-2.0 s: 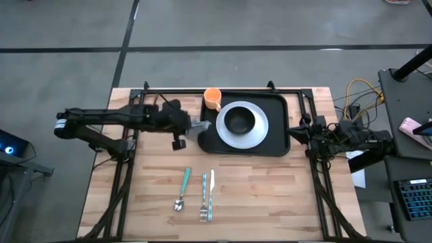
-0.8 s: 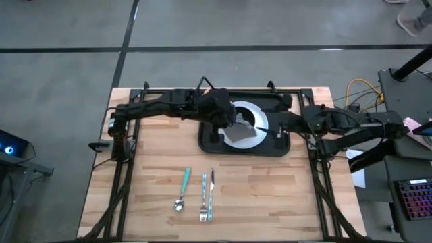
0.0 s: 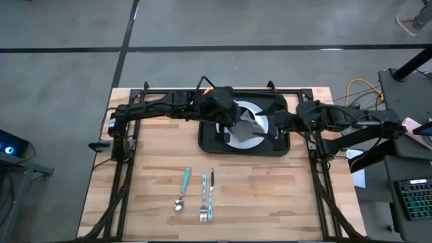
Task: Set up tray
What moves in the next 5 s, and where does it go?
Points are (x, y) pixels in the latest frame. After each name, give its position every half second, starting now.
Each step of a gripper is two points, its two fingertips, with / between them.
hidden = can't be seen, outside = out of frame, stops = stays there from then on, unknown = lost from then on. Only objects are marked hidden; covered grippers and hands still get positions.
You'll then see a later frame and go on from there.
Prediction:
grey napkin: (246, 129) (250, 136) (250, 133) (259, 130) (279, 115) (286, 117) (281, 124) (286, 122) (283, 123) stops
left gripper: (249, 119)/(248, 122) (252, 123)/(250, 126) (252, 122)/(251, 124) (249, 111)/(242, 123) (232, 95)/(227, 107) (223, 87)/(220, 101) stops
right gripper: (254, 114)/(252, 134) (250, 113)/(248, 131) (248, 122)/(248, 126) (256, 120)/(255, 123) (274, 106)/(274, 109) (280, 105)/(280, 107) (275, 111)/(276, 113) (278, 106)/(279, 109) (275, 105)/(276, 107) (276, 104)/(280, 111) (278, 108)/(281, 118)

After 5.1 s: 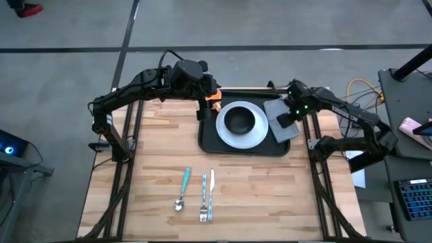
grey napkin: (281, 121) (281, 121) (280, 124) (278, 125) (277, 126) (272, 129) stops
left gripper: (221, 87)/(219, 101) (221, 87)/(219, 101) (221, 87)/(219, 101) (220, 86)/(219, 100) (219, 86)/(218, 99) (219, 86)/(217, 99) (219, 86)/(217, 99) (213, 99)/(210, 111) (202, 118)/(199, 129) (195, 141)/(191, 149) (192, 169)/(184, 172)
right gripper: (279, 111)/(281, 121) (277, 120)/(281, 130) (279, 126)/(281, 134) (278, 127)/(280, 135) (277, 128)/(278, 136) (271, 130)/(273, 138) (268, 127)/(270, 136) (275, 123)/(276, 131) (289, 118)/(288, 125) (294, 115)/(292, 121) (291, 115)/(288, 120)

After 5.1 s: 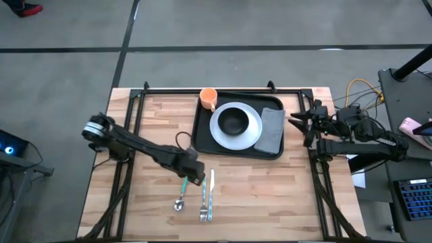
teal-handled spoon: (183, 190) (184, 190) (184, 191) (183, 190) (184, 187) (206, 166) (244, 139) (264, 133) (269, 127) (273, 121) (277, 119)
left gripper: (192, 173)/(183, 175) (191, 176)/(182, 177) (190, 179)/(182, 179) (188, 181)/(183, 180) (190, 179)/(187, 178) (212, 158)/(209, 156) (249, 130)/(246, 129) (267, 123)/(264, 123) (271, 116)/(269, 118) (275, 109)/(274, 112) (279, 107)/(278, 109)
right gripper: (290, 115)/(288, 120) (291, 115)/(288, 120) (291, 115)/(288, 120) (291, 115)/(288, 120) (291, 115)/(288, 119) (291, 114)/(288, 118) (292, 112)/(289, 116) (290, 113)/(288, 117) (287, 115)/(283, 120) (284, 117)/(278, 123) (282, 115)/(277, 122)

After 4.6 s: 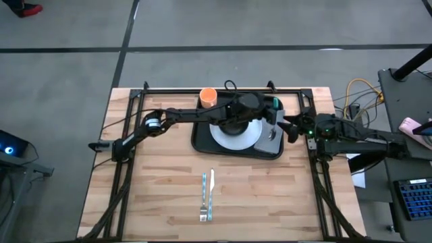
teal-handled spoon: (274, 119) (278, 119) (279, 119) (280, 118) (277, 121) (274, 124) (272, 127) (270, 127) (264, 129) (262, 130) (266, 130)
left gripper: (275, 108)/(275, 111) (279, 106)/(279, 109) (280, 106)/(280, 109) (281, 105)/(280, 109) (266, 95)/(267, 101) (250, 84)/(254, 94) (230, 77)/(235, 89) (204, 79)/(209, 91) (199, 79)/(205, 91) stops
right gripper: (283, 117)/(277, 124) (282, 114)/(277, 122) (280, 114)/(277, 120) (279, 115)/(277, 118) (276, 118)/(275, 121) (273, 120)/(272, 123) (270, 124)/(269, 126) (268, 124)/(268, 126) (263, 125)/(263, 127) (260, 124)/(261, 126) (264, 122)/(265, 124)

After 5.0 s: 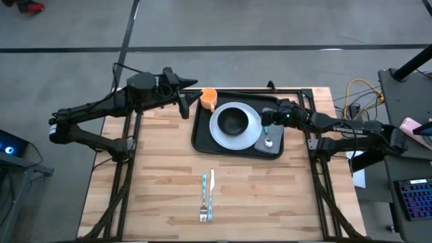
blue-handled fork: (204, 198) (204, 198) (204, 198) (204, 198) (204, 198) (204, 198) (199, 198) (194, 196) (206, 183) (231, 146) (251, 112)
left gripper: (198, 81)/(203, 93) (194, 126)/(193, 137) (205, 168)/(196, 174) (207, 183)/(199, 185) (208, 189)/(200, 190) (206, 190)/(201, 190) (202, 190)/(199, 189) (199, 189)/(196, 188) (212, 175)/(209, 174) (238, 138)/(235, 137) (255, 101)/(254, 104)
right gripper: (264, 122)/(265, 124) (262, 118)/(263, 123) (265, 113)/(261, 118) (270, 112)/(265, 118) (272, 112)/(267, 118) (272, 112)/(267, 118) (273, 112)/(267, 117) (274, 111)/(268, 117) (277, 112)/(272, 118) (279, 116)/(275, 122) (265, 108)/(263, 115)

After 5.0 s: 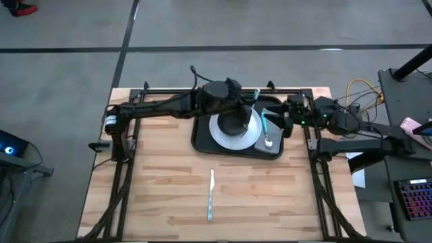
blue-handled fork: (251, 112) (252, 111) (252, 110) (259, 116) (266, 121) (272, 126) (270, 127) stops
left gripper: (255, 101)/(254, 104) (257, 100)/(256, 103) (257, 99)/(255, 101) (244, 93)/(241, 99) (231, 87)/(228, 96) (218, 83)/(215, 95) (207, 85)/(209, 96) (199, 86)/(204, 96) (196, 86)/(200, 98) (193, 88)/(197, 100) (188, 88)/(193, 100)
right gripper: (265, 108)/(263, 115) (257, 103)/(252, 112) (254, 105)/(252, 109) (261, 111)/(259, 114) (267, 116)/(266, 119) (271, 121)/(271, 124) (270, 122)/(270, 124) (267, 119)/(267, 124) (260, 121)/(258, 126) (247, 150)/(244, 155) (218, 177)/(218, 186)

